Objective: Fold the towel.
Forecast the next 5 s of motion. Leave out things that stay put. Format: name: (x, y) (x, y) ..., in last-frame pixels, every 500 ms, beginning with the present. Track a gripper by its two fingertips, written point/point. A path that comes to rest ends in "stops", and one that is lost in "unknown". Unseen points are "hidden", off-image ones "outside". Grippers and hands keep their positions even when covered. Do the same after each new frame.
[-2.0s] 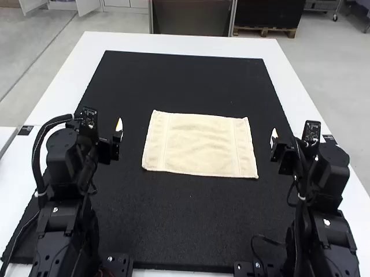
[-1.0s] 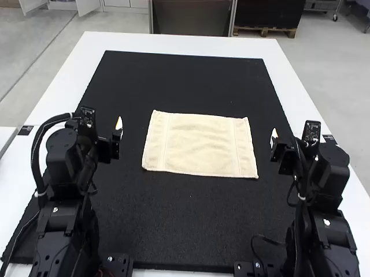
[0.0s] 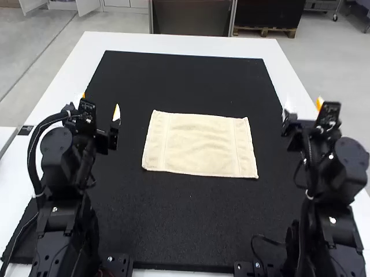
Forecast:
robot's left gripper: (85, 99)/(116, 108) (75, 64)/(111, 80) outside (63, 20)/(93, 12) (112, 16)/(138, 11) (115, 27)/(141, 24) (112, 48)/(137, 44) (139, 59)/(162, 57) (142, 68)/(163, 67) (145, 73)/(166, 72) (155, 72)/(176, 71)
robot's right gripper: (289, 100)/(318, 99) (297, 79)/(335, 69) outside (314, 5)/(350, 6) outside (297, 18)/(328, 19) (286, 43)/(313, 44) (272, 69)/(297, 67) (256, 85)/(278, 82) (250, 90)/(271, 89) (240, 111)/(258, 111)

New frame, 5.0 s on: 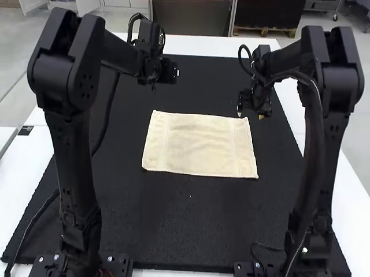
robot's left gripper: (155, 72)/(176, 71) (155, 72)/(176, 71) (156, 71)/(177, 70) (157, 71)/(177, 68) (157, 70)/(178, 68) (156, 71)/(176, 69) (151, 106)/(169, 103) (147, 106)/(165, 103) (145, 115)/(163, 113) (146, 120)/(164, 118) (153, 118)/(159, 117)
robot's right gripper: (240, 111)/(258, 111) (236, 114)/(254, 116) (235, 117)/(253, 119) (237, 120)/(254, 121) (237, 115)/(252, 117) (240, 120)/(251, 121) stops

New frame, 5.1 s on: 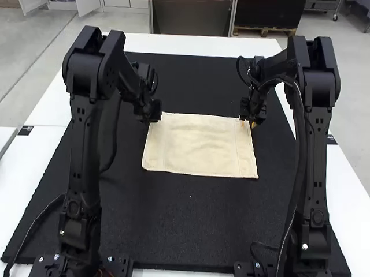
cream towel: (199, 145) (199, 145) (200, 144) (200, 137) (200, 137) (201, 148) (202, 158) (203, 160) stops
robot's left gripper: (153, 118)/(158, 117) (157, 118)/(157, 118) (162, 110)/(162, 110) (155, 95)/(155, 95) (150, 99)/(150, 99) (144, 132)/(144, 132) (143, 145)/(143, 145) (130, 141)/(152, 144) (130, 135)/(153, 139) (132, 122)/(155, 126) (132, 122)/(155, 127)
robot's right gripper: (241, 121)/(251, 122) (245, 121)/(245, 121) (247, 116)/(247, 116) (254, 102)/(254, 102) (259, 113)/(259, 113) (260, 142)/(260, 142) (260, 161)/(260, 161) (263, 154)/(268, 156) (255, 143)/(277, 150) (252, 145)/(272, 152) (245, 151)/(263, 163)

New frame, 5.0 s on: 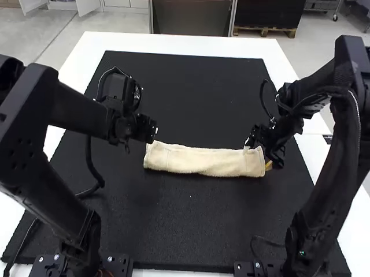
cream towel: (204, 160) (204, 160) (205, 160) (202, 159) (204, 155) (202, 152) (195, 149) (186, 150) (181, 153) (178, 156) (175, 159)
robot's left gripper: (132, 122)/(155, 127) (129, 116)/(152, 119) (131, 113)/(154, 116) (133, 123)/(155, 125) (134, 132)/(155, 133) (134, 131)/(156, 132) (134, 130)/(156, 131) (135, 130)/(157, 130) (129, 128)/(151, 126) (110, 121)/(132, 113) (110, 118)/(132, 109)
robot's right gripper: (245, 151)/(263, 163) (245, 156)/(263, 168) (259, 164)/(259, 164) (250, 153)/(250, 153) (243, 138)/(243, 138) (232, 126)/(232, 126) (211, 120)/(211, 120) (186, 128)/(186, 128) (168, 127)/(168, 127) (155, 143)/(155, 143) (144, 142)/(160, 144)

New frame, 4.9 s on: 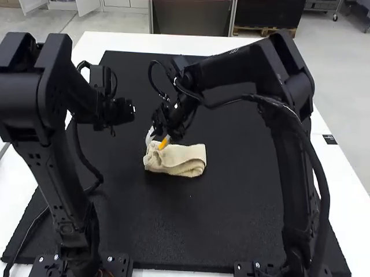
robot's left gripper: (110, 118)/(132, 109) (111, 117)/(132, 108) (121, 100)/(142, 93) (131, 67)/(152, 61) (121, 42)/(146, 38) (100, 31)/(130, 28) (80, 39)/(114, 38) (63, 38)/(102, 39) (62, 40)/(103, 44) (87, 71)/(121, 79) (103, 99)/(132, 107)
robot's right gripper: (147, 141)/(158, 143) (148, 127)/(164, 129) (182, 100)/(199, 104) (228, 68)/(246, 75) (237, 73)/(257, 79) (249, 62)/(271, 69) (267, 56)/(292, 63) (277, 55)/(305, 61) (292, 69)/(322, 71) (279, 96)/(310, 97) (269, 122)/(297, 121)

